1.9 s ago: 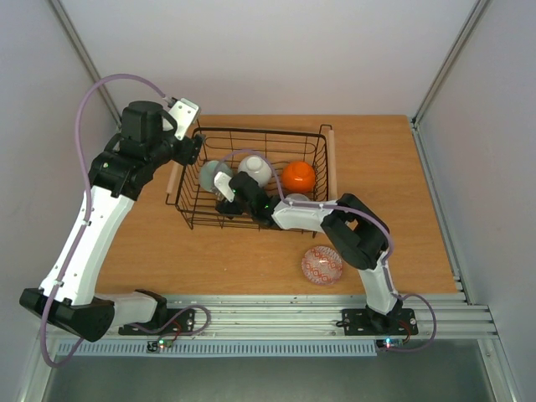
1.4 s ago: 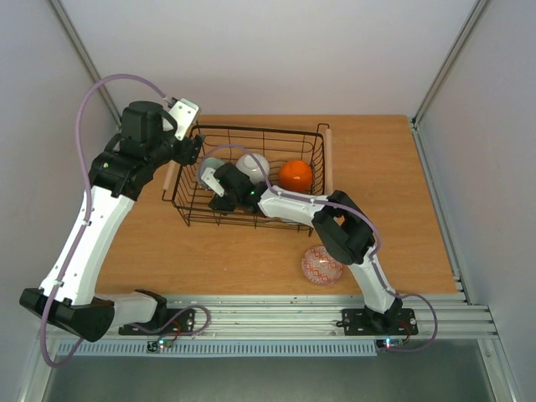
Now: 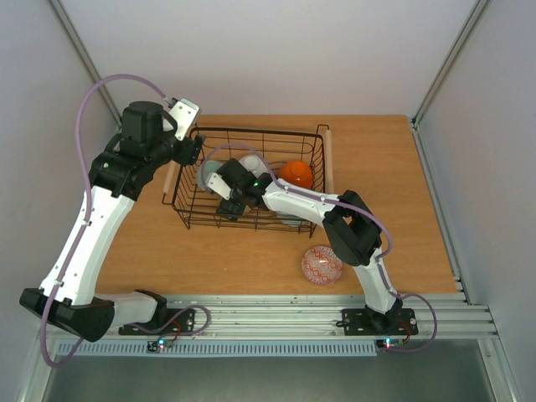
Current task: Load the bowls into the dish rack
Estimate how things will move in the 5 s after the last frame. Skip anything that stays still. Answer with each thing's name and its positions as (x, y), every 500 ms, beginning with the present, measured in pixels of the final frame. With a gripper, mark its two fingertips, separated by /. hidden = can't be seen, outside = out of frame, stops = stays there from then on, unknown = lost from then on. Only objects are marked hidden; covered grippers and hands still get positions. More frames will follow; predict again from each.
red and blue patterned bowl: (322, 265) (322, 265) (322, 265) (322, 265) (322, 265) (322, 265) (322, 265) (322, 265) (318, 262) (312, 259) (311, 243)
robot's left gripper: (182, 123)/(206, 138) (183, 124)/(207, 139) (184, 125)/(208, 140) (189, 129)/(212, 144) (219, 141)/(238, 156) (276, 181)/(286, 204) (271, 176)/(282, 199) (270, 175)/(281, 199) (270, 175)/(281, 199) (270, 174)/(281, 198) (260, 163)/(272, 183)
robot's right gripper: (213, 208)/(225, 181) (207, 207)/(217, 181) (208, 199)/(220, 173) (228, 164)/(246, 143) (285, 158)/(315, 148) (328, 199)/(341, 198) (332, 245)/(344, 247) (324, 261)/(335, 263) (324, 266)/(325, 266) (321, 263)/(322, 263) (328, 235)/(329, 235)

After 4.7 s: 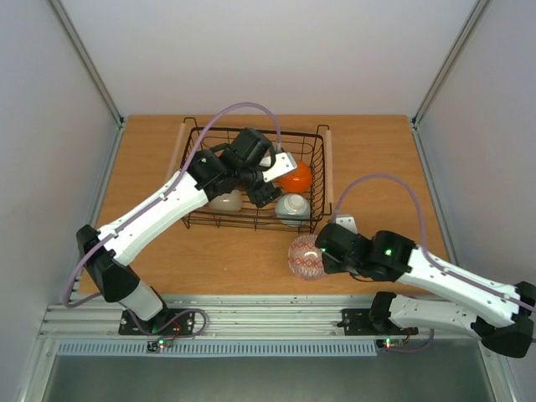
red and blue patterned bowl: (310, 257) (312, 230) (300, 201) (302, 204) (296, 210) (295, 212) (294, 212) (295, 212) (294, 211) (293, 209) (280, 191)
robot's left gripper: (269, 170)/(280, 195) (263, 165)/(273, 185) (274, 180)/(280, 199) (273, 180)/(276, 204) (276, 187)/(275, 208) (276, 188)/(276, 207) (279, 194)/(278, 210) (282, 205)/(279, 222) (281, 208)/(280, 222) (281, 207)/(280, 221) (273, 190)/(279, 206)
robot's right gripper: (322, 250)/(322, 250) (327, 219)/(327, 219) (318, 190)/(318, 190) (333, 189)/(333, 189) (312, 196)/(313, 196) (310, 200)/(310, 200) (314, 200)/(314, 200) (314, 198)/(314, 198) (313, 199)/(313, 199) (310, 199)/(312, 197) (309, 200)/(320, 190)

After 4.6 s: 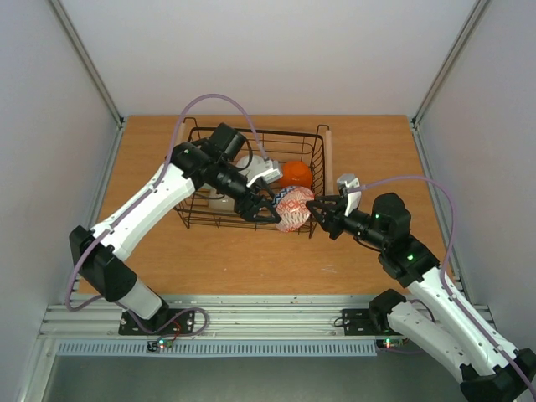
red and blue patterned bowl: (292, 209) (277, 186) (269, 177) hidden hidden (261, 207) stops
robot's left gripper: (279, 204)/(280, 220) (269, 186)/(277, 203) (263, 183)/(274, 203) (252, 185)/(262, 205) (256, 190)/(264, 211) (259, 197)/(264, 217) (260, 199)/(265, 219) (259, 196)/(266, 226) (262, 198)/(270, 227) (266, 188)/(276, 218) (263, 170)/(278, 198)
robot's right gripper: (309, 200)/(314, 195) (310, 199)/(322, 188) (314, 200)/(329, 189) (317, 203)/(331, 191) (317, 204)/(332, 193) (318, 205)/(333, 194) (320, 206)/(334, 194) (319, 206)/(334, 195) (319, 207)/(334, 195) (316, 207)/(331, 197) (313, 199)/(330, 191)

